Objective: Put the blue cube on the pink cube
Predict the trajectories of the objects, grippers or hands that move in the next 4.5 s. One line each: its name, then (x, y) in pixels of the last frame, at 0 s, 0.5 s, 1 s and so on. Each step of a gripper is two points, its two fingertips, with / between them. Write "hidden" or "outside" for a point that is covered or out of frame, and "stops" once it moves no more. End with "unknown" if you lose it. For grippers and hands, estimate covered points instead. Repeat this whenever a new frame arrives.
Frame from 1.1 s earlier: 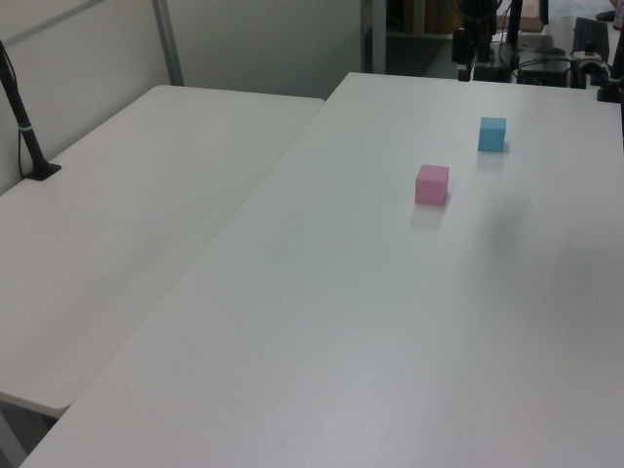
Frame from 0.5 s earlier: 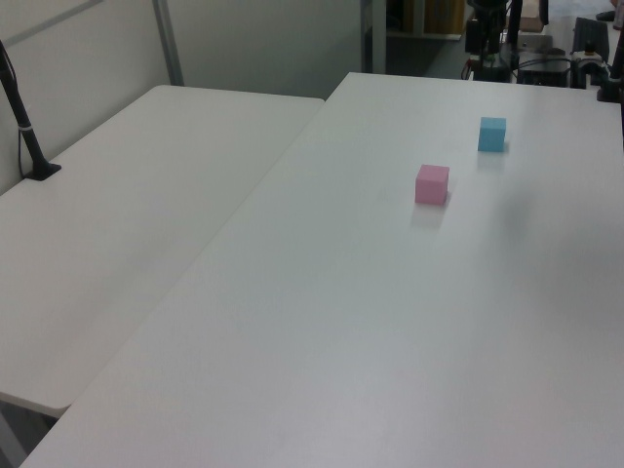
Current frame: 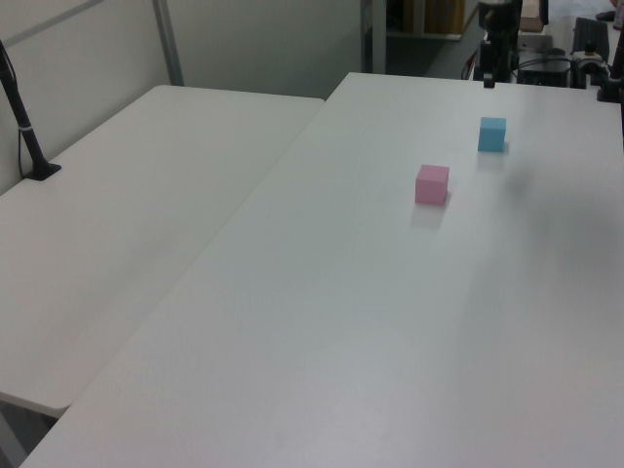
blue cube: (492, 135) (492, 135) (492, 134) (491, 122) (481, 95) (444, 128) (436, 145) (434, 155) (432, 161) (432, 161)
gripper: (502, 71)/(490, 89) (506, 90)/(502, 111) (499, 116)/(497, 138) (495, 122)/(493, 136) (485, 84)/(482, 94) (445, 127)/(441, 139) (442, 141)/(438, 155) (439, 146)/(436, 162) (437, 133)/(430, 155) (467, 78)/(453, 96)

